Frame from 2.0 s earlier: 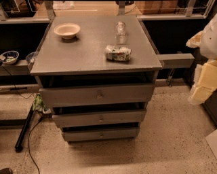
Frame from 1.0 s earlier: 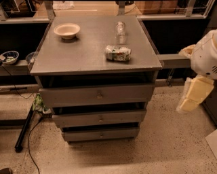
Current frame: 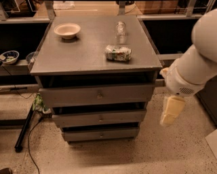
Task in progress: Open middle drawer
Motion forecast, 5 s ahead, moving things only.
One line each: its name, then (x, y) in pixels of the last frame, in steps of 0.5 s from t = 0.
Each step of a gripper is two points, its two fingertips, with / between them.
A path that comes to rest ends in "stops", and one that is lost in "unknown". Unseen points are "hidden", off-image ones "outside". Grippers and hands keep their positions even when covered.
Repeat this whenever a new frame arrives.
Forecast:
robot gripper: (161, 72)/(164, 124) (157, 79)/(159, 128) (153, 85)/(154, 132) (148, 91)/(149, 135) (143, 95)/(143, 137) (143, 100)/(141, 140) (140, 104)/(138, 142) (138, 107)/(135, 142) (137, 108)/(134, 142) (135, 108)/(132, 140) (133, 107)/(131, 139)

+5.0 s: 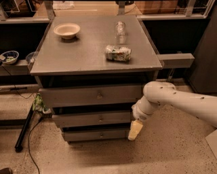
robot gripper: (133, 107)/(131, 139) (130, 107)/(129, 139) (127, 106)/(126, 138) (123, 105)/(121, 135) (122, 105)/(120, 135) (122, 107)/(119, 136) (122, 109)/(118, 137) (122, 109)/(117, 136) (122, 106)/(116, 133) (121, 106)/(115, 133) (120, 106)/(115, 132)

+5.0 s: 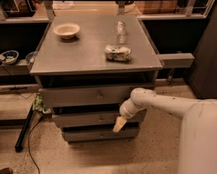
gray middle drawer: (100, 116) (100, 116) (100, 116) (100, 117) (100, 117) (100, 119) (100, 121) stops
robot gripper: (120, 106)/(115, 132) (119, 106)/(114, 132) (118, 107)/(114, 132) (119, 108)/(114, 133) (119, 109)/(114, 134) (121, 112)/(119, 139) (123, 116)/(124, 143) (123, 115)/(123, 143) (123, 114)/(121, 143) (122, 113)/(120, 142) (122, 111)/(118, 139)

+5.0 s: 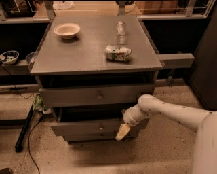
robot gripper: (122, 111)/(118, 139) (121, 113)/(117, 141) (120, 115)/(116, 143) (120, 115)/(116, 143) (120, 115)/(116, 143) (120, 115)/(118, 144) (120, 116)/(120, 145) (121, 117)/(121, 145) (121, 117)/(123, 146) (122, 119)/(125, 148) (124, 123)/(130, 152)

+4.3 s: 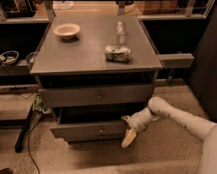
robot gripper: (121, 118)/(124, 146) (123, 122)/(129, 151) (125, 126)/(133, 155) (126, 127)/(135, 156) (128, 123)/(133, 153) (130, 120)/(131, 151) (124, 116)/(124, 146) (119, 112)/(117, 142) (118, 113)/(116, 142) (116, 116)/(115, 145) (115, 118)/(114, 142)

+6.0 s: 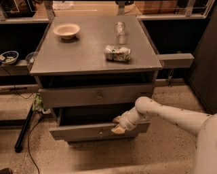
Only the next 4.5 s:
robot gripper: (113, 121)/(112, 130) (113, 121)/(112, 130) (113, 121)/(112, 130) (113, 121)/(113, 128) (113, 121)/(113, 127) (113, 121)/(113, 126) (113, 121)/(114, 125) (113, 121)/(114, 124) stops

